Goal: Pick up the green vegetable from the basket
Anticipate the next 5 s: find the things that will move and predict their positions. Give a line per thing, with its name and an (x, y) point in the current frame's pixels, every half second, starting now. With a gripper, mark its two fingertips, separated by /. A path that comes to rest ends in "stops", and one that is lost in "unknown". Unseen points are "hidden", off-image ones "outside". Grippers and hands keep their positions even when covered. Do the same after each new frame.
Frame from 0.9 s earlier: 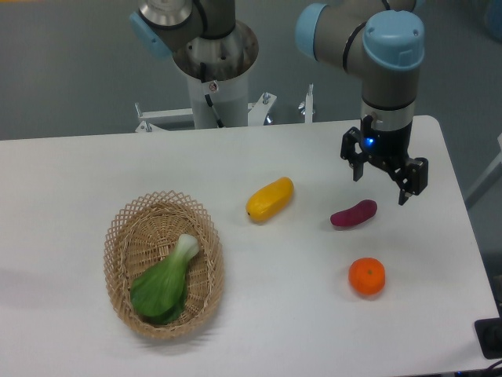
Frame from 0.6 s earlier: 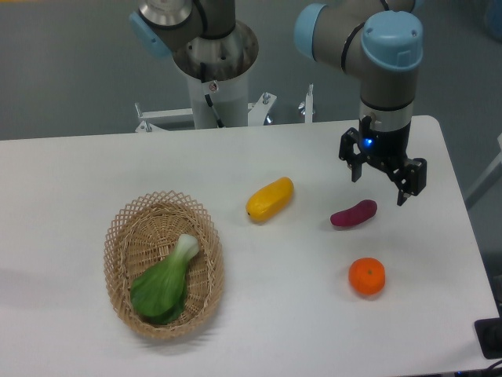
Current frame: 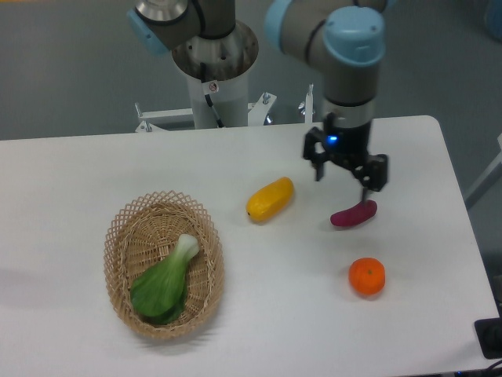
green bok choy: (164, 281) (164, 281) (164, 281) (164, 281) (164, 281) (164, 283) (164, 286) (179, 284) (260, 268) (333, 237) (352, 229)
gripper: (366, 198)/(323, 179) (278, 216)/(237, 199) (218, 250)/(179, 233) (200, 256)/(165, 238) (203, 261)/(168, 244) (198, 260)/(177, 249) (194, 260)/(181, 253) (209, 257)/(196, 250) (290, 238)/(274, 231) (365, 210)/(349, 202) (383, 203)/(367, 195)

